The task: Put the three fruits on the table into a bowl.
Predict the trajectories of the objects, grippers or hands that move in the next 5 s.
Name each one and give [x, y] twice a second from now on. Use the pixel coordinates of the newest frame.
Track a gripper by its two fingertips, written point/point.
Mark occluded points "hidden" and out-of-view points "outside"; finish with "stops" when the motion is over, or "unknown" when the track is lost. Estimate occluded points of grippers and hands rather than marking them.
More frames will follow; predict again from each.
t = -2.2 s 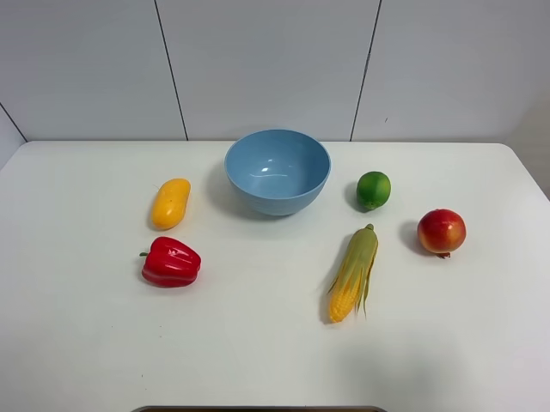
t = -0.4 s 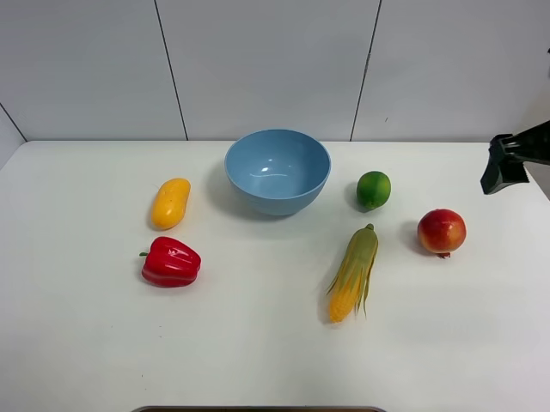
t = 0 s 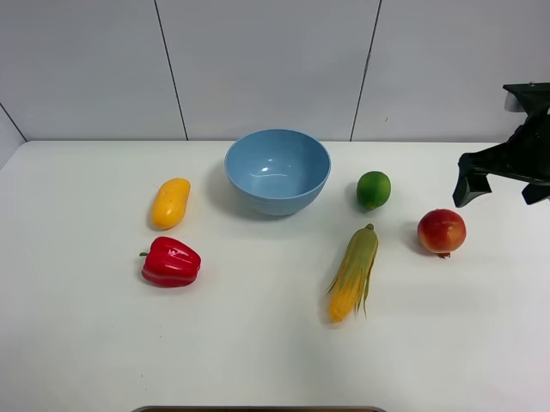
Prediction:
red pomegranate: [442, 232] [442, 232] [442, 232] [442, 232] [442, 232] [442, 232] [442, 231] [441, 230] [451, 203] [451, 165] [403, 107]
right gripper: [456, 206]/[528, 203] [438, 214]/[504, 214] [428, 220]/[490, 221] [419, 234]/[477, 234] [409, 245]/[464, 245] [410, 244]/[462, 243] [412, 244]/[460, 241] [412, 243]/[459, 240] [418, 215]/[468, 213] [415, 175]/[468, 174] [365, 117]/[419, 113]

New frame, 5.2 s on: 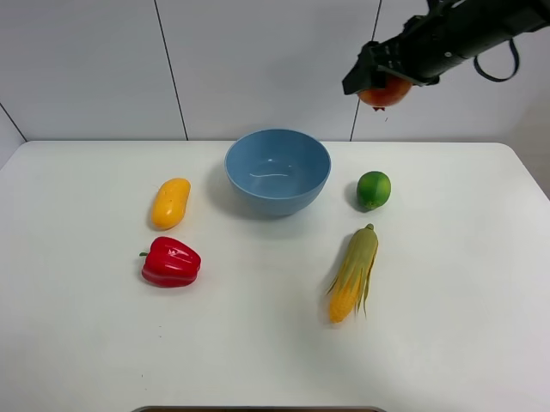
red pomegranate: [384, 83] [302, 123] [291, 156] [292, 169] [288, 183] [286, 179] [284, 176] [274, 177] stops
right gripper: [345, 94]/[400, 88] [272, 138]/[317, 131] [264, 171]/[305, 163] [264, 171]/[309, 161] [268, 162]/[315, 150] [313, 163]/[364, 154] [357, 164]/[412, 157] [364, 180]/[418, 175] [356, 190]/[406, 186] [349, 195]/[396, 191] [344, 200]/[390, 197]

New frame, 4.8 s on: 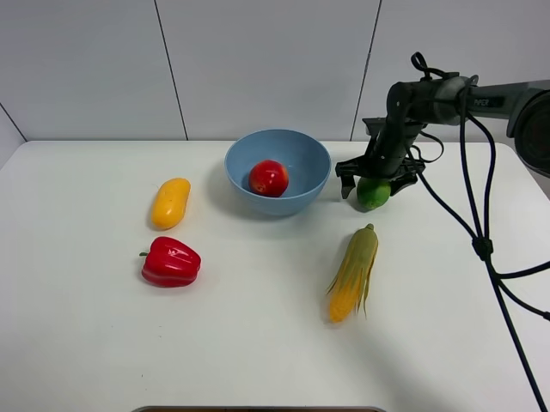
red pomegranate: [269, 179] [277, 178] [275, 178] [272, 178] [271, 178] [271, 177] [271, 177] [271, 177] [268, 176] [254, 169] [256, 171]
green lime: [373, 190] [373, 190] [372, 190] [371, 191] [375, 177] [384, 147] [356, 121] [313, 126] [302, 160] [293, 179] [295, 180]
right gripper: [345, 198]/[391, 195] [344, 203]/[389, 199] [346, 202]/[387, 198] [349, 202]/[385, 198] [353, 187]/[389, 183] [359, 157]/[398, 153] [329, 129]/[371, 124] [286, 134]/[325, 127] [279, 166]/[316, 158] [288, 162]/[333, 150] [346, 124]/[401, 106]

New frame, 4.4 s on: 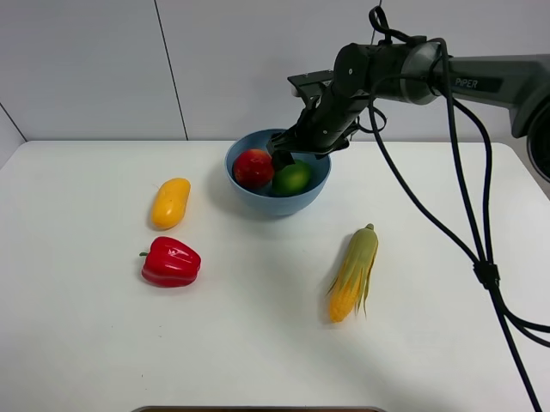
right gripper: [276, 170]/[319, 159] [334, 132]/[388, 115] [397, 106]/[452, 87] [472, 117]/[503, 109] outside outside outside outside outside outside outside

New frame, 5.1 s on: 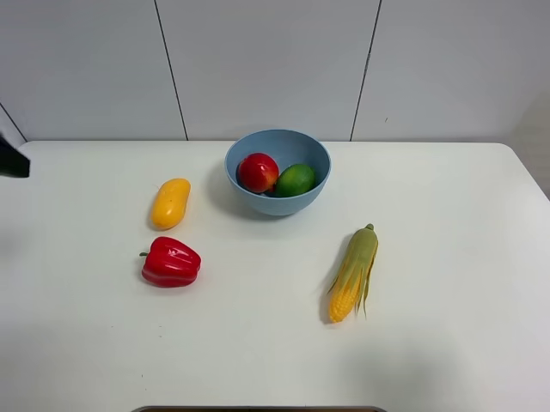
yellow mango: [170, 203] [170, 203] [170, 203] [170, 203] [170, 203] [169, 203] [168, 203] [168, 203] [164, 195] [162, 185] [182, 137]
left gripper: [0, 173]/[27, 176] [61, 176]/[100, 181] [122, 180]/[172, 186] [141, 194]/[189, 203] [146, 206]/[192, 216] [151, 207]/[188, 217] [155, 207]/[183, 216] [155, 207]/[183, 216] [152, 200]/[181, 209] [150, 190]/[180, 200] [171, 145]/[204, 153]

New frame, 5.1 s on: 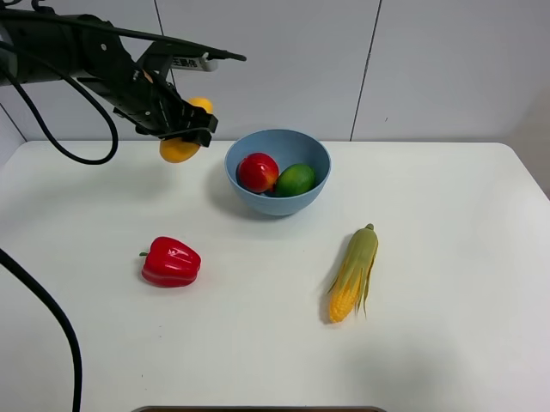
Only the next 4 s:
yellow mango: [186, 130] [223, 141] [261, 152] [267, 165] [273, 179] [278, 193] stops
left gripper: [174, 138]/[208, 146] [214, 149]/[245, 155] [253, 160]/[282, 165] [170, 154]/[206, 162] [87, 149]/[129, 160] [3, 144]/[53, 157] outside outside outside

